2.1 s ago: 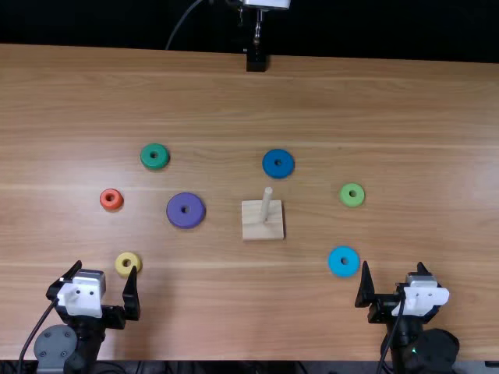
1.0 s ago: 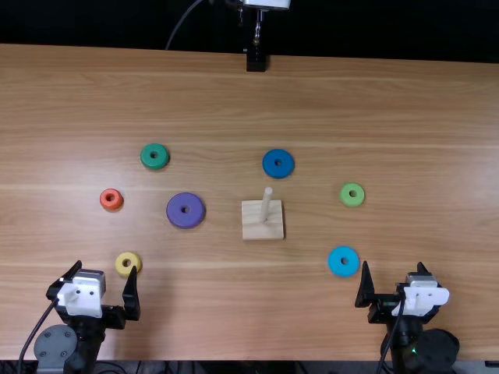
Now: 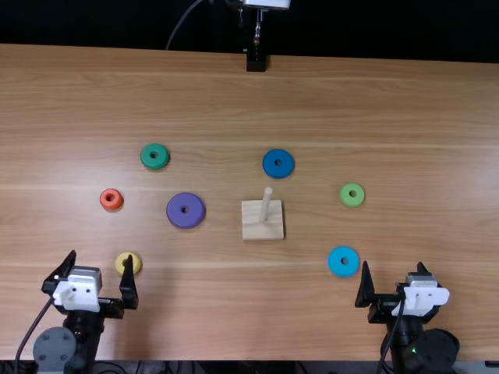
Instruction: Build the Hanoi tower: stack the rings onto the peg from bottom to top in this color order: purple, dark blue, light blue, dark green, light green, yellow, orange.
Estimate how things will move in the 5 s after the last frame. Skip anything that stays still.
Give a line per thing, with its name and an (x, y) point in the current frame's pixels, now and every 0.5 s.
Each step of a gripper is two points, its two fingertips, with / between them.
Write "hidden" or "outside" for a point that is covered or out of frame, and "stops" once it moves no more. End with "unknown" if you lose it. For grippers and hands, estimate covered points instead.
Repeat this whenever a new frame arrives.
purple ring: (186, 210) (186, 210) (186, 210) (186, 210) (186, 210) (186, 210) (186, 210) (186, 210) (187, 208) (196, 194) hidden
robot's left gripper: (77, 250)/(130, 254) (75, 201)/(137, 209) (135, 184)/(185, 199) (151, 204)/(194, 220) (157, 204)/(199, 221) (165, 194)/(207, 211) (166, 200)/(207, 217) (167, 201)/(205, 218) (168, 204)/(202, 219) (176, 184)/(213, 201) (208, 171)/(249, 189)

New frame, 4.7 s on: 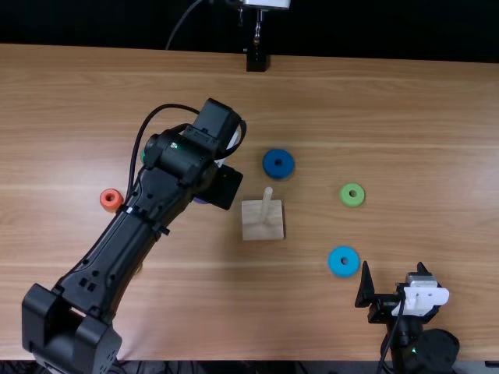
purple ring: (203, 185) hidden hidden hidden hidden hidden hidden hidden (260, 218) stops
robot's left gripper: (187, 173)/(226, 189) (226, 165)/(269, 183) (247, 170)/(289, 190) (249, 172)/(291, 192) (250, 175)/(291, 195) (251, 176)/(291, 195) (248, 179)/(288, 199) (241, 183)/(286, 206) (219, 132)/(273, 149) (101, 165)/(159, 166) (65, 244)/(118, 238)

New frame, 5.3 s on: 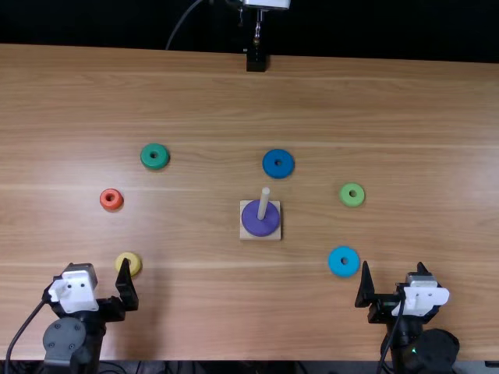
robot's right gripper: (366, 261)/(418, 261) (366, 261)/(418, 261) (366, 261)/(418, 261) (366, 261)/(418, 261) (369, 255)/(423, 256) (430, 230)/outside (314, 140)/(377, 116) (264, 138)/(310, 125) (256, 150)/(298, 139) (254, 160)/(294, 150) (256, 159)/(296, 149)

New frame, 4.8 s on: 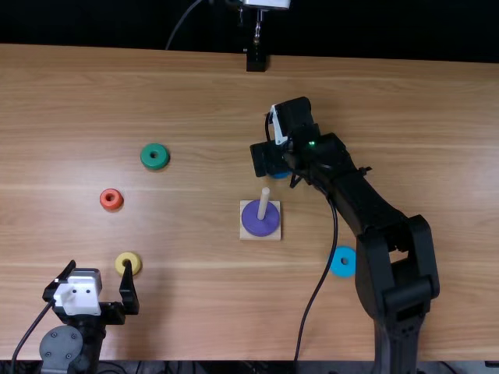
dark blue ring: (278, 164) hidden hidden hidden (278, 164) (282, 167) (295, 171) (306, 158) hidden hidden hidden
robot's right gripper: (254, 155)/(294, 145) (257, 169)/(297, 158) (257, 166)/(296, 155) (258, 165)/(296, 157) (262, 163)/(291, 158) (267, 174)/(297, 168) (276, 168)/(308, 162) (283, 156)/(317, 149) (272, 168)/(308, 157) (258, 177)/(294, 164) (256, 194)/(291, 179)

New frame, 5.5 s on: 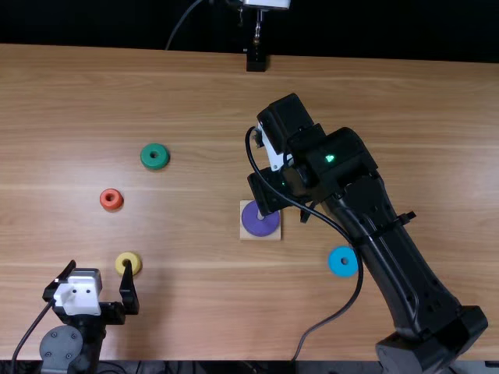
robot's right gripper: (256, 195)/(291, 181) (255, 195)/(290, 180) (249, 198)/(284, 183) (244, 193)/(278, 178) (240, 188)/(274, 173) (241, 188)/(274, 173) (241, 191)/(275, 176) (242, 191)/(276, 176) (246, 189)/(281, 174) (258, 187)/(293, 174) (258, 187)/(293, 174)

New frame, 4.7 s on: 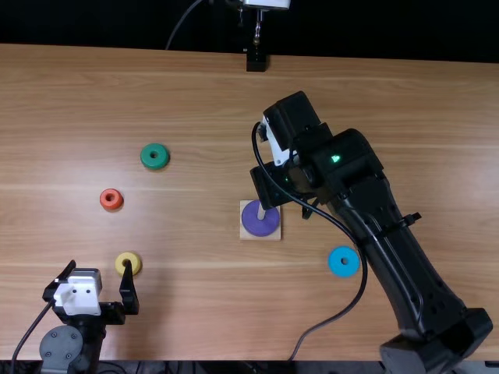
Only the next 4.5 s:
robot's right gripper: (258, 187)/(293, 174) (258, 187)/(293, 174) (258, 187)/(293, 174) (257, 187)/(292, 174) (254, 189)/(289, 175) (253, 189)/(288, 175) (250, 192)/(284, 177) (249, 192)/(284, 178) (248, 194)/(282, 180) (246, 198)/(285, 182)

